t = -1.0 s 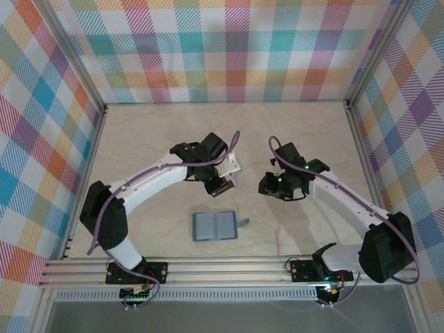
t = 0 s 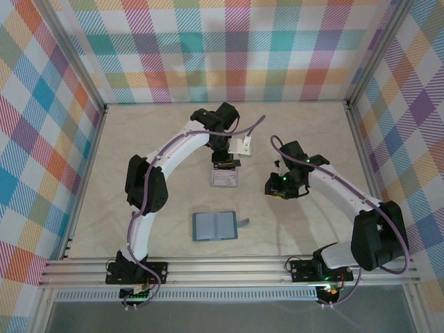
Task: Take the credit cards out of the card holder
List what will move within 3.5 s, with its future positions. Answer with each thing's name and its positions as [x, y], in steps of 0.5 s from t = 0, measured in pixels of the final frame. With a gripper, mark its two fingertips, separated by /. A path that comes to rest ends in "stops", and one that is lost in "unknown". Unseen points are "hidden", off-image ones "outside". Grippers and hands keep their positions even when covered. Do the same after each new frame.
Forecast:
robot's left gripper: [232, 161]/[232, 161] [226, 161]/[226, 161] [226, 164]/[226, 166] [228, 152]/[227, 157] [221, 141]/[226, 160] [159, 161]/[181, 172] [141, 165]/[165, 166] [145, 163]/[168, 163]
robot's right gripper: [268, 191]/[273, 192] [267, 192]/[272, 193] [266, 192]/[271, 193] [265, 191]/[271, 192] [269, 184]/[292, 186] [289, 168]/[313, 169] [295, 159]/[318, 159] [294, 158]/[318, 158]

